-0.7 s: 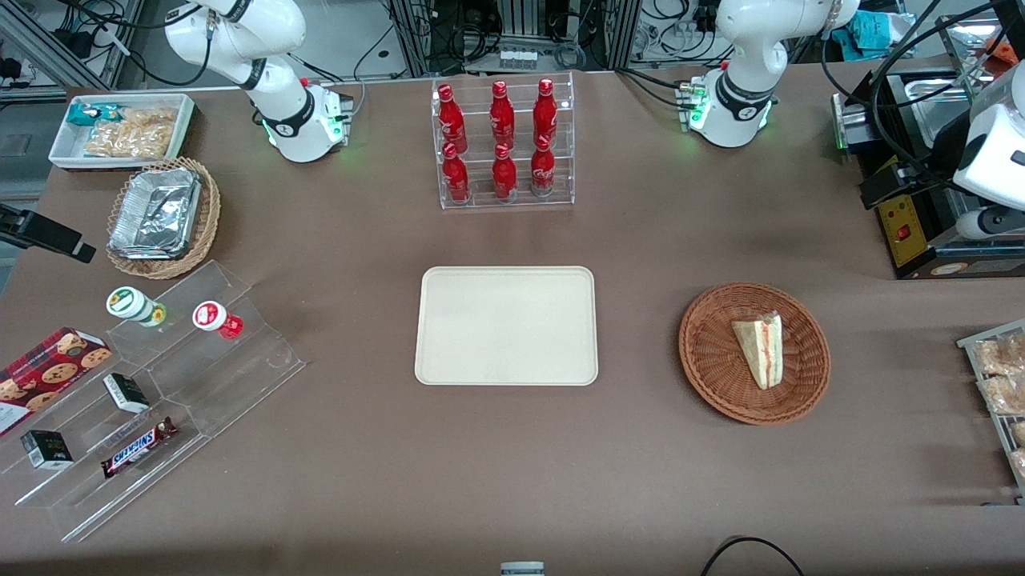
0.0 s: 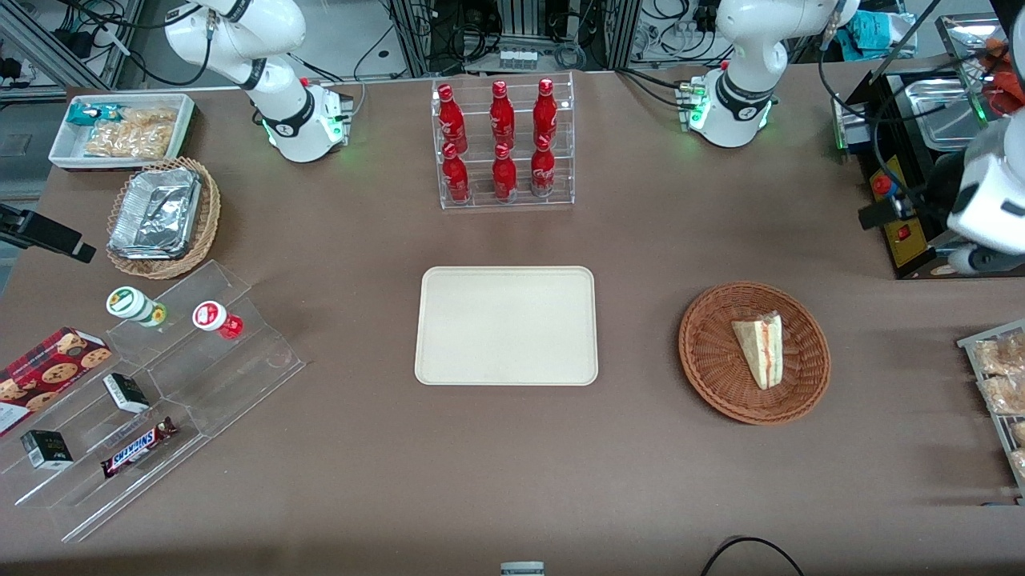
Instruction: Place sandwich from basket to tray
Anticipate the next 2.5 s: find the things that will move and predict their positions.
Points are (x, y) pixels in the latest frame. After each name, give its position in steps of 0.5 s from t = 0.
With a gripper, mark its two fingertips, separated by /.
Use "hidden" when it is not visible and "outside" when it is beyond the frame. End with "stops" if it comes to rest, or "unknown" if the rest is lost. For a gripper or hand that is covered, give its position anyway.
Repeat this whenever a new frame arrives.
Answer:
gripper: (866, 222)/(930, 202) (828, 318)/(876, 293) (783, 363)/(825, 340) (766, 355)/(806, 336) (759, 350)/(799, 332) (751, 350)/(791, 334)

